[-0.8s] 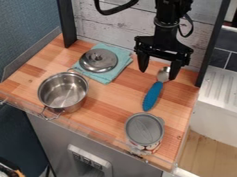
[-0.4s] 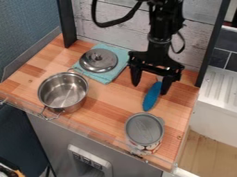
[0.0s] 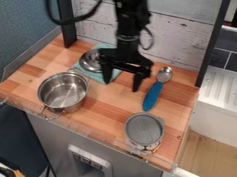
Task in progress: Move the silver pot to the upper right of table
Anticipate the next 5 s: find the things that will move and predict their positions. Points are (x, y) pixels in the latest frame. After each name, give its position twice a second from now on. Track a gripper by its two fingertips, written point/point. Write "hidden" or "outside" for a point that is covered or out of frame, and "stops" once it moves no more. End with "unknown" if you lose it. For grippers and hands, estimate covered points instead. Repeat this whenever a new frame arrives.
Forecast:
silver pot: (63, 93) (63, 93) (63, 93) (63, 93) (61, 93) (62, 92) (50, 87) (42, 74) (39, 62) (37, 61) (39, 65)
black robot gripper: (107, 84)/(135, 92) (87, 86)/(114, 93) (77, 89)/(104, 97) (70, 91)/(96, 99) (75, 97)/(89, 103) (80, 101)/(86, 105) (69, 92)/(75, 96) (61, 77)/(67, 80) (57, 64)/(63, 67) (53, 64)/(62, 67) (47, 65)/(68, 65)

